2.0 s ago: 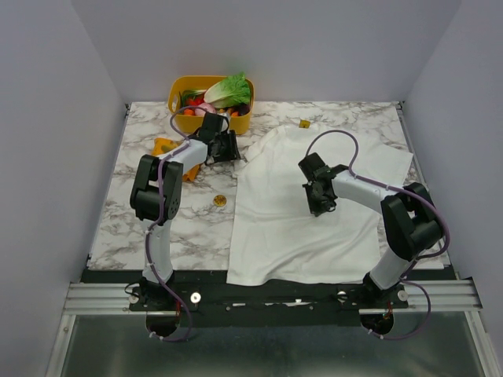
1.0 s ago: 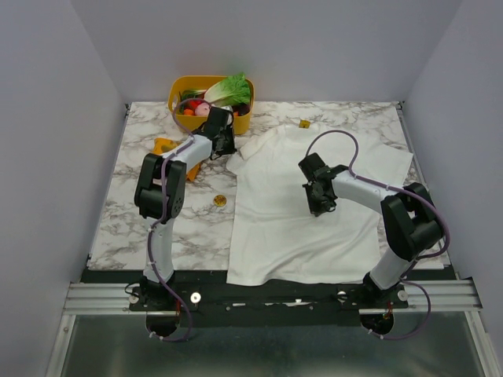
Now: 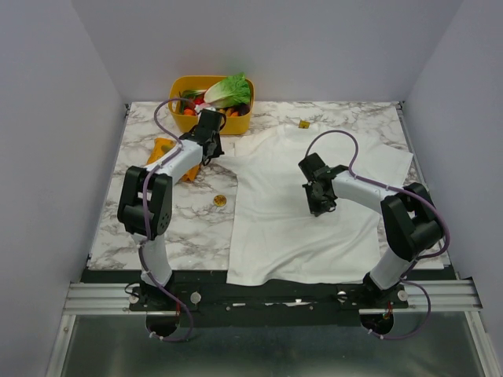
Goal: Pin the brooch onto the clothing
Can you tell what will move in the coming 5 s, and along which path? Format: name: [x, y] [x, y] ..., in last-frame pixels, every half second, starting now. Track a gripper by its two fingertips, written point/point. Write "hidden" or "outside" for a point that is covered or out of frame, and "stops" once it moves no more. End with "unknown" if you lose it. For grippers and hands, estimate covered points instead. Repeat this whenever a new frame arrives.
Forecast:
robot's left gripper: [213, 153]/[213, 153] [206, 147]/[222, 146] [222, 149]/[237, 149] [234, 151]/[234, 151] [224, 144]/[224, 144] [214, 142]/[214, 142] [204, 144]/[204, 144] [199, 152]/[199, 152] [190, 130]/[214, 125] [197, 177]/[219, 172] [198, 194]/[214, 188]
robot's right gripper: [316, 214]/[316, 214] [316, 214]/[316, 214] [316, 214]/[316, 214] [316, 214]/[316, 214] [316, 214]/[316, 214] [316, 214]/[316, 214] [316, 214]/[316, 214] [317, 214]/[317, 214] [315, 193]/[319, 193] [289, 197]/[309, 190] [249, 194]/[260, 190]

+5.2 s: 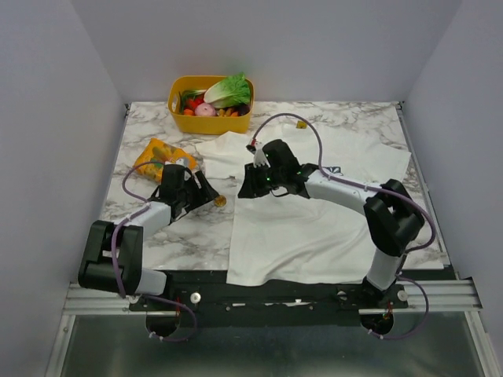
round gold brooch: [220, 201] [221, 201] [222, 201] [221, 199] [219, 196] [222, 174] [256, 188] [259, 194] [260, 199] stops
robot's left gripper: [204, 200]/[219, 194] [214, 198]/[222, 194] [214, 200]/[220, 197] [216, 196]/[221, 194] [218, 193]/[218, 193] [221, 172]/[221, 172] [256, 185]/[256, 185] [258, 191]/[258, 191] [261, 196]/[261, 196] [261, 199]/[261, 199] [245, 179]/[262, 192]
robot's right gripper: [239, 196]/[242, 194] [225, 198]/[225, 198] [228, 203]/[228, 203] [226, 200]/[226, 200] [229, 200]/[229, 200] [246, 179]/[262, 172] [259, 194]/[268, 182] [260, 203]/[264, 193] [260, 202]/[261, 197] [262, 200]/[262, 200] [266, 190]/[266, 190]

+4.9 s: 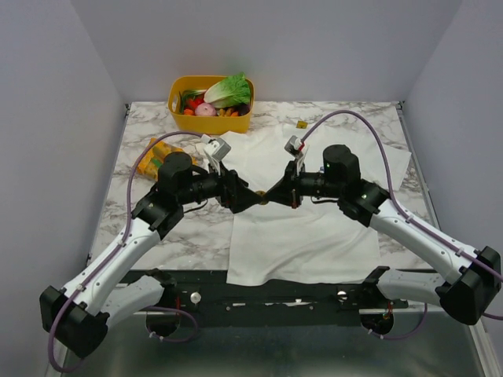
round gold brooch: [262, 198] hidden hidden hidden hidden [255, 173] [270, 186] [273, 191] [273, 194] [274, 195] [277, 195]
robot's left gripper: [249, 184]/[263, 197] [254, 185]/[279, 199] [254, 178]/[273, 186] [270, 180]/[273, 181] [255, 173]/[255, 173] [252, 180]/[252, 180] [267, 192]/[267, 192] [270, 198]/[270, 198] [269, 198]/[271, 201] [272, 199]/[272, 199] [275, 198]/[275, 198]
robot's right gripper: [264, 196]/[264, 196] [270, 175]/[270, 175] [273, 177]/[273, 177] [272, 177]/[272, 177] [270, 176]/[279, 174] [276, 184]/[292, 172] [275, 197]/[283, 179] [277, 193]/[278, 186] [278, 192]/[278, 192] [279, 193]/[279, 193] [278, 202]/[278, 193]

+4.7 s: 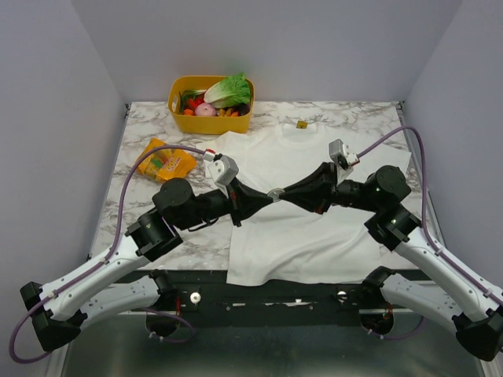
round gold brooch: [276, 195] [278, 195] [277, 196] [275, 196] [273, 196] [273, 191] [274, 189] [276, 188] [274, 174] hidden hidden
robot's left gripper: [273, 199]/[273, 199] [275, 198]/[275, 198] [271, 199]/[271, 199] [270, 199]/[270, 199] [271, 200]/[271, 200] [271, 199]/[271, 199] [272, 193]/[272, 193] [273, 196]/[273, 196] [271, 185]/[271, 185] [275, 158]/[275, 158] [276, 156]/[276, 156]
robot's right gripper: [280, 195]/[280, 192] [277, 202]/[277, 193] [281, 209]/[280, 188] [277, 205]/[272, 184] [275, 200]/[272, 188] [271, 193]/[271, 193] [272, 186]/[272, 186] [275, 201]/[277, 187] [286, 202]/[295, 176] [289, 183]/[310, 168] [321, 184]/[342, 187]

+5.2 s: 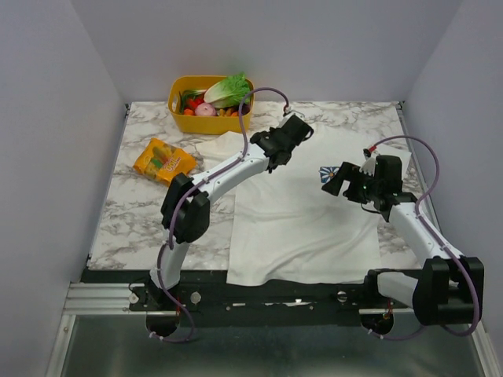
round gold brooch: hidden hidden hidden [260, 148] [259, 156] [268, 160] [271, 154] hidden hidden [260, 162] [268, 163]
robot's left gripper: [271, 154]/[271, 154] [266, 156]/[266, 156] [262, 154]/[262, 154] [257, 152]/[257, 152] [256, 160]/[256, 160] [264, 162]/[264, 162] [273, 159]/[273, 159] [259, 158]/[259, 158] [256, 166]/[256, 166] [259, 169]/[259, 169] [269, 169]/[269, 169]
robot's right gripper: [323, 187]/[342, 193] [323, 183]/[342, 188] [324, 182]/[342, 187] [324, 182]/[342, 188] [324, 183]/[343, 189] [326, 183]/[345, 189] [328, 181]/[348, 186] stops

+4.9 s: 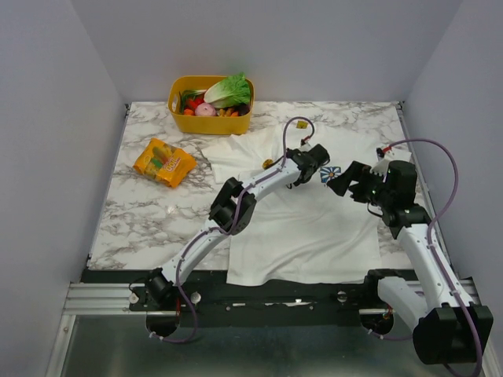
robot's left gripper: [266, 170]/[266, 170] [277, 166]/[277, 166] [276, 165]/[276, 165] [281, 162]/[281, 162] [283, 163]/[283, 163] [287, 160]/[287, 160] [290, 156]/[290, 156] [292, 157]/[292, 157] stops
robot's right gripper: [329, 182]/[349, 187] [332, 177]/[352, 181] [335, 171]/[355, 174] [326, 170]/[344, 174] [314, 175]/[328, 181] [300, 169]/[306, 171] [296, 161]/[302, 162] [296, 159]/[298, 160] [295, 158]/[296, 159] stops

